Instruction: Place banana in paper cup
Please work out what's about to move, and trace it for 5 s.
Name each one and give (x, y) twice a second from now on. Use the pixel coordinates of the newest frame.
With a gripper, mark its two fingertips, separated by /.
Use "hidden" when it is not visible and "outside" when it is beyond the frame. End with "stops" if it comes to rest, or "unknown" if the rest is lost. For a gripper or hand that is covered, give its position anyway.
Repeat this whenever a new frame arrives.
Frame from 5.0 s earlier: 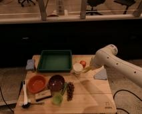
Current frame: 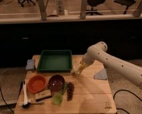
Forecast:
robot's right gripper: (83, 66)/(83, 65) (83, 65)/(82, 65) (83, 65)/(82, 65) (83, 65)/(82, 65) (82, 65)/(81, 64) (82, 65)/(81, 64) (82, 65)/(81, 65) (82, 65)/(81, 65) (82, 65)/(81, 65) (81, 65)/(80, 65) (80, 65)/(79, 64)

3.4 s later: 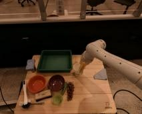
yellow banana: (81, 68) (81, 68) (80, 68) (79, 67) stops
robot's right gripper: (82, 65)/(82, 65) (82, 65)/(81, 65) (82, 65)/(81, 65) (80, 65)/(79, 64) (81, 64)/(76, 63) (85, 64)/(71, 61) (86, 64)/(72, 60) stops

